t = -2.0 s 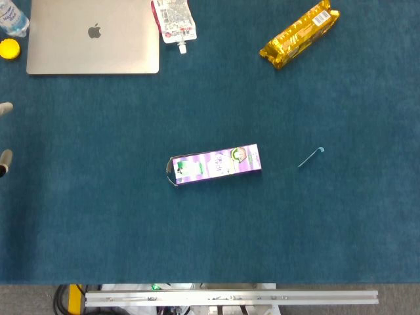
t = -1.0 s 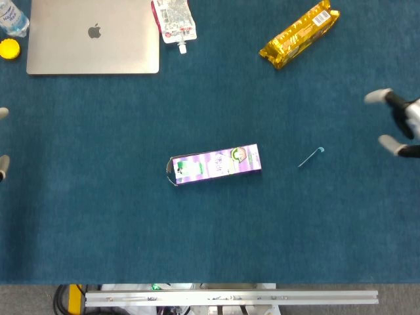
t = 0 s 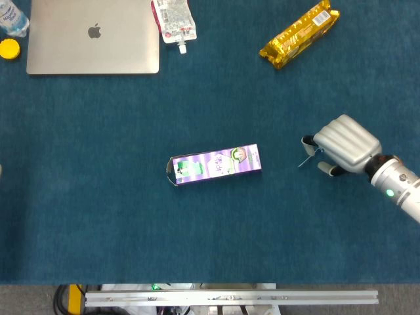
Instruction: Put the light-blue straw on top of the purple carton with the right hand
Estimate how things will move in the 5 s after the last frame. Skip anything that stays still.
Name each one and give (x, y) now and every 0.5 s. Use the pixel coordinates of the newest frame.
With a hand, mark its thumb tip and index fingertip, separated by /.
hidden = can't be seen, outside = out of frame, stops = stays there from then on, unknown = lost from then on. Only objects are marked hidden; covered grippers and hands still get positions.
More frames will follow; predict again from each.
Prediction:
light-blue straw: (312, 156) (312, 156) (312, 156) (312, 156) (311, 156) (305, 156) (282, 157) (249, 160) (233, 156) stops
right robot hand: (320, 165)/(312, 154) (317, 163)/(310, 153) (309, 162)/(305, 155) (307, 161)/(305, 156) (307, 160)/(306, 157) (302, 160)/(302, 157) (278, 160)/(279, 156) (246, 162)/(248, 158) (230, 157)/(232, 153) (228, 158)/(230, 154) (227, 160)/(229, 156)

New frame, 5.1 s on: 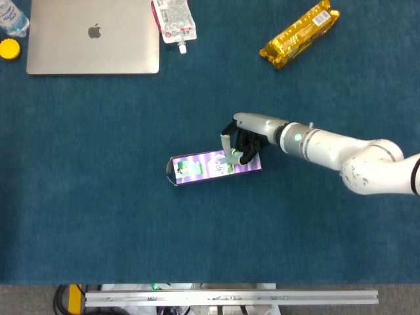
right robot hand: (227, 160)/(229, 156) (228, 162)/(226, 155) (237, 156)/(234, 147) (248, 157)/(246, 156) (243, 159)/(241, 159) (241, 156)/(240, 157) (249, 159)/(244, 159) (253, 154)/(243, 159) (251, 160)/(239, 164) (255, 163)/(245, 166) (259, 163)/(248, 167)

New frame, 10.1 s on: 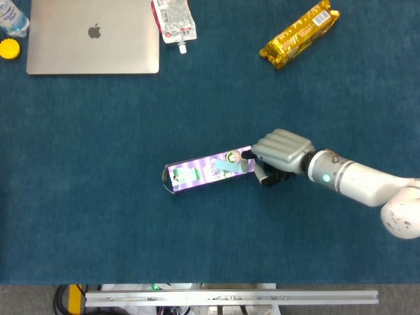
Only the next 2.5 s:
left robot hand: outside outside outside (3, 163)/(2, 119) (8, 167)/(7, 122) (10, 175)/(10, 130)
right robot hand: (256, 166)/(245, 171) (257, 162)/(245, 167) (316, 121)/(299, 116) (409, 106)/(392, 91) outside (419, 126)/(414, 98)

